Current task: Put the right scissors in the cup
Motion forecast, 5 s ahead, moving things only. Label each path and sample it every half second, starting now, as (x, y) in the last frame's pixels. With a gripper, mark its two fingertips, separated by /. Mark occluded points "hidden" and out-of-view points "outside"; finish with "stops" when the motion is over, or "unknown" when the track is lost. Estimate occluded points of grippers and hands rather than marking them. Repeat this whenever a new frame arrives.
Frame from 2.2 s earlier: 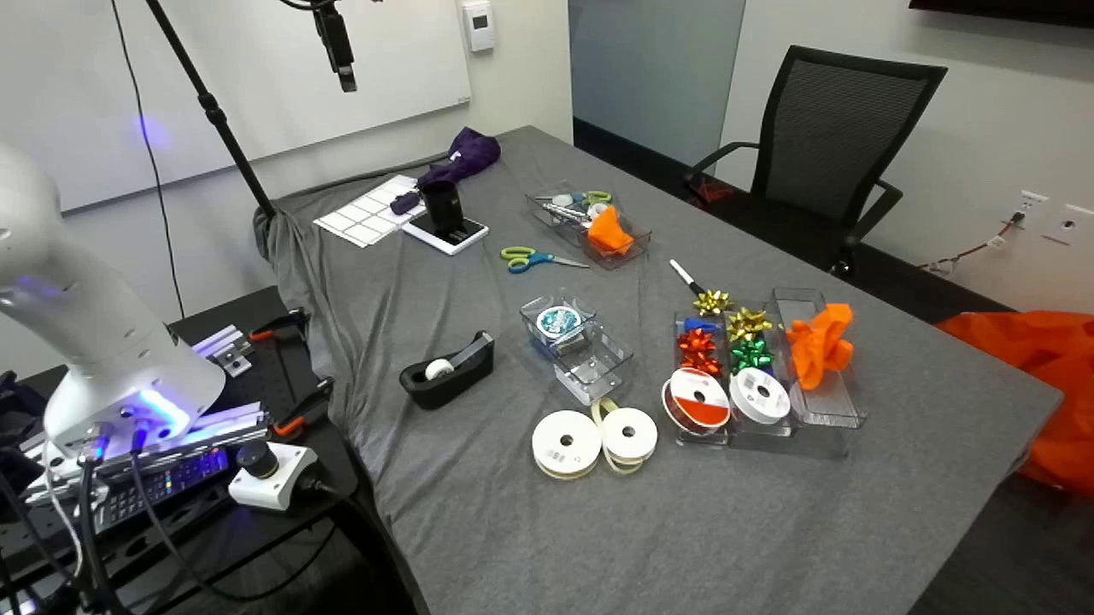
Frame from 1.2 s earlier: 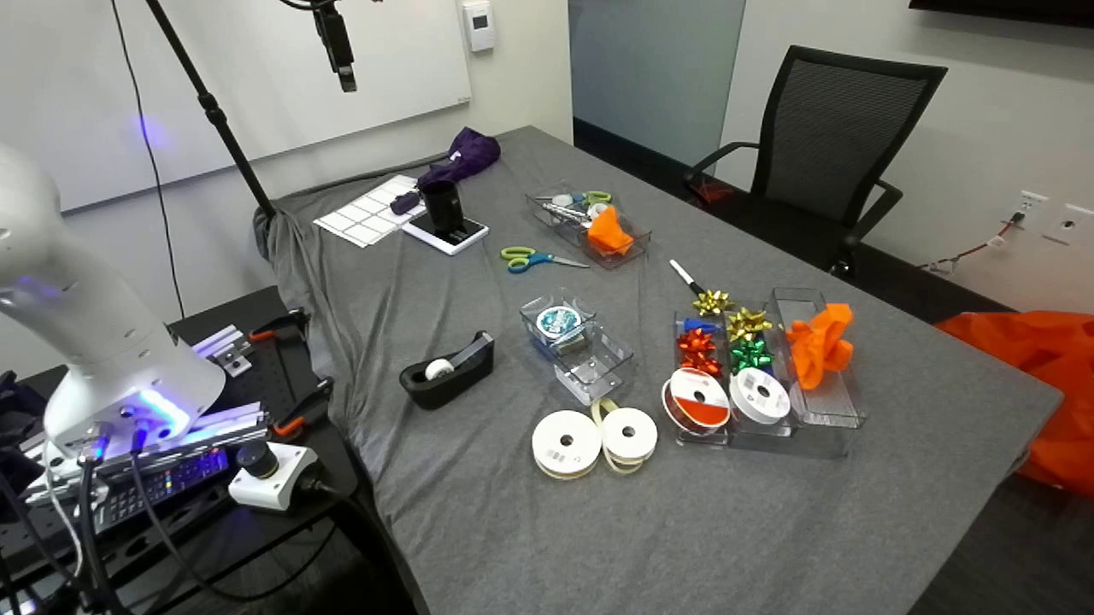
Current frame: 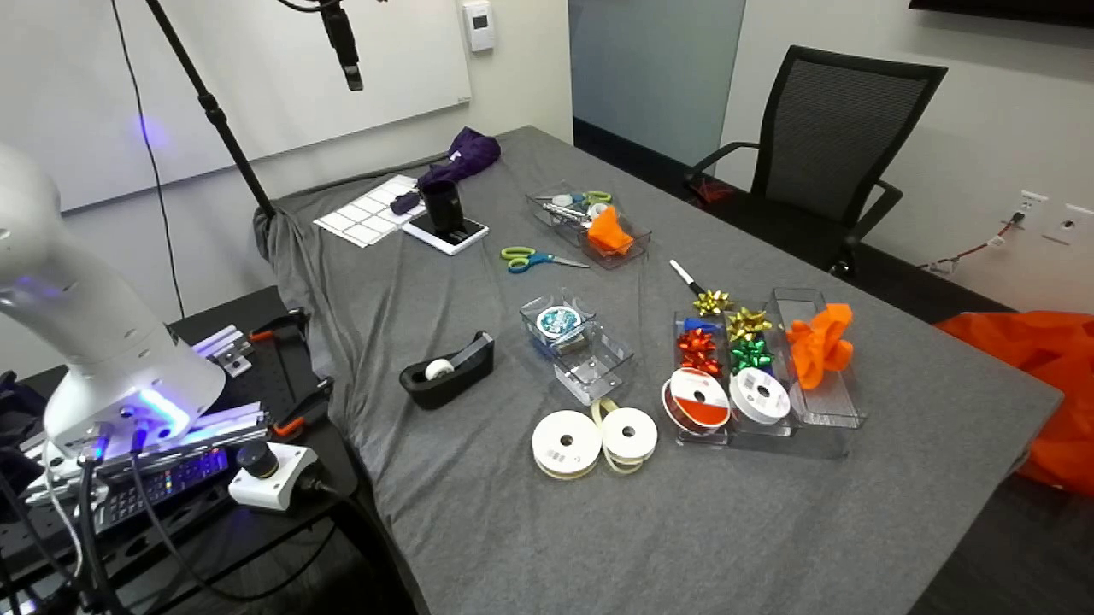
gripper: (360, 86)/(351, 68) (394, 96)/(396, 69) (436, 97)/(444, 66) (483, 101)/(491, 73) (496, 105)/(503, 77) (507, 123)/(514, 97) (546, 190)/(553, 166) (558, 231)/(560, 209) (562, 258)/(560, 236) (553, 265)/(552, 240) (549, 260)/(549, 235)

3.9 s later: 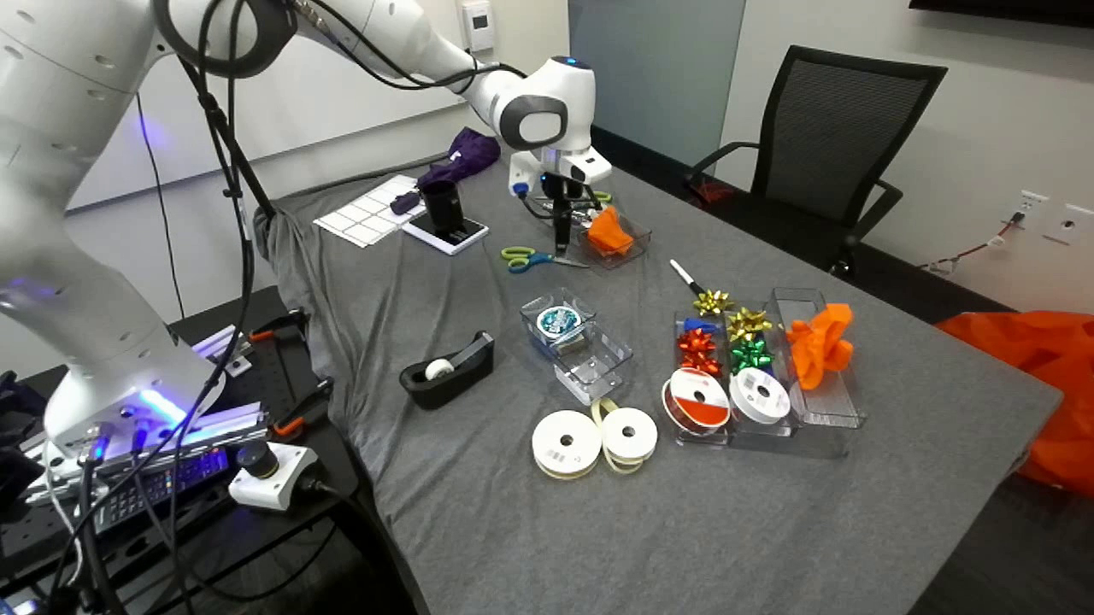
gripper: (562, 256)/(560, 233) (555, 265)/(553, 241) (548, 260)/(549, 235) (550, 259)/(551, 234) (548, 266)/(550, 241) (546, 272)/(549, 247) stops

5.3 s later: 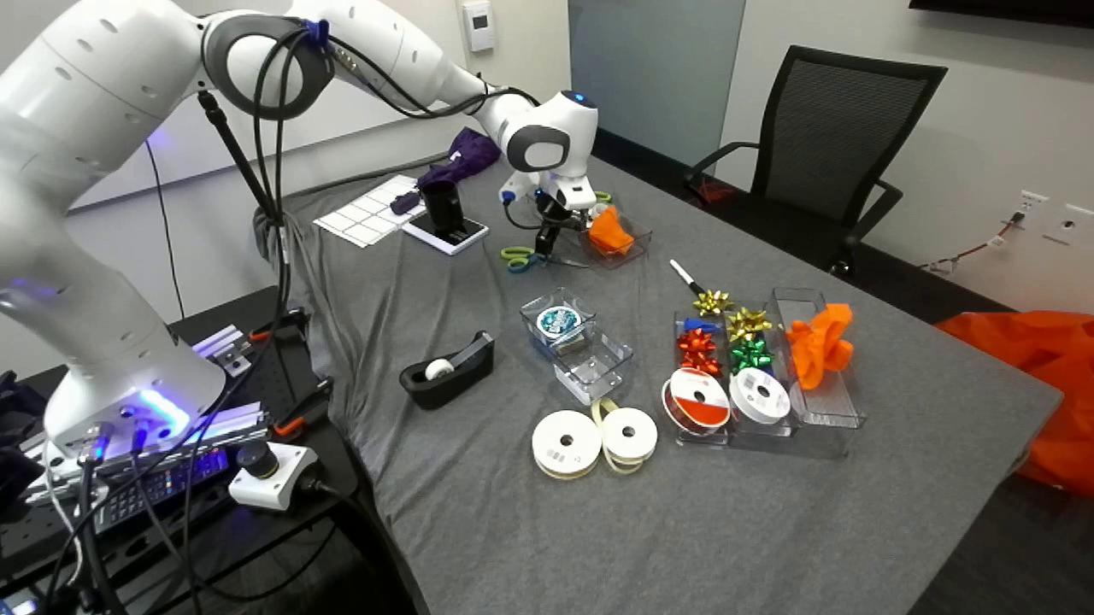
green and blue handled scissors: (535, 260) (532, 260) (526, 256) (521, 252) (512, 244) (509, 243) (503, 241) (488, 236) (468, 215) (435, 190) (406, 161)
gripper: (543, 265)/(547, 256) (545, 262)/(548, 257) (543, 262)/(545, 256) (535, 255)/(537, 250) (526, 245)/(527, 239) (526, 244)/(526, 237) (515, 240)/(514, 232) (505, 238)/(502, 230) (487, 215)/(485, 207) (454, 195)/(455, 187) (424, 169)/(427, 162)

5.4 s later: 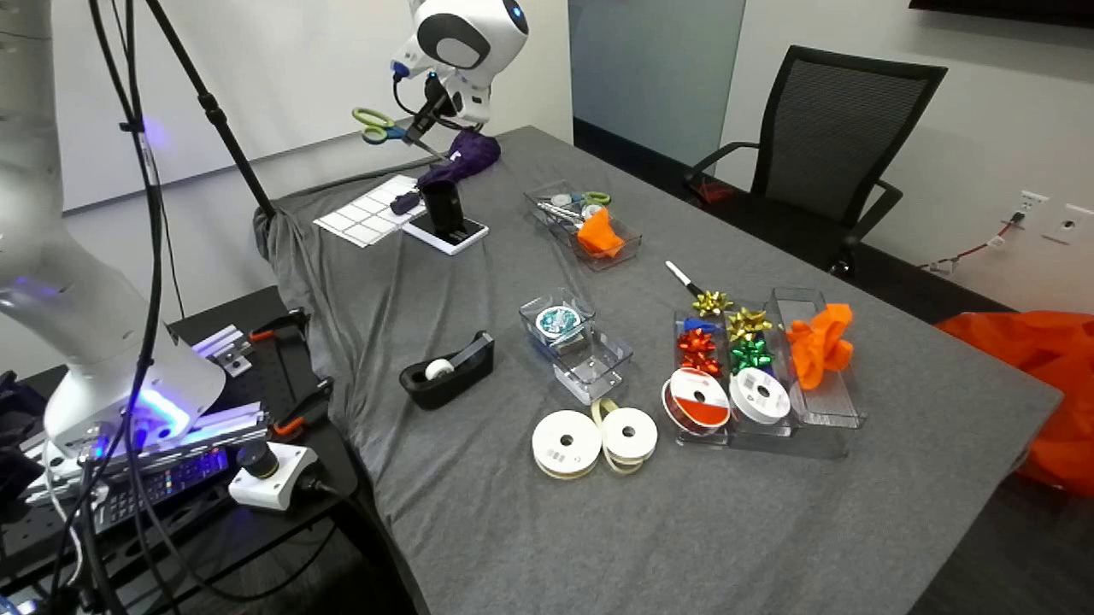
green and blue handled scissors: (391, 132) (403, 128) (415, 146) (413, 143) (407, 139) (409, 141) (405, 146) (398, 152) (391, 158) (395, 166) (401, 175)
gripper: (409, 145)/(413, 139) (421, 142)/(427, 137) (432, 164)/(437, 159) (427, 157)/(431, 152) (418, 152)/(422, 148) (426, 157)/(430, 152) (425, 157)/(428, 152) (406, 167)/(410, 163) (404, 174)/(407, 170) (414, 190)/(417, 186) (420, 193)/(424, 188)

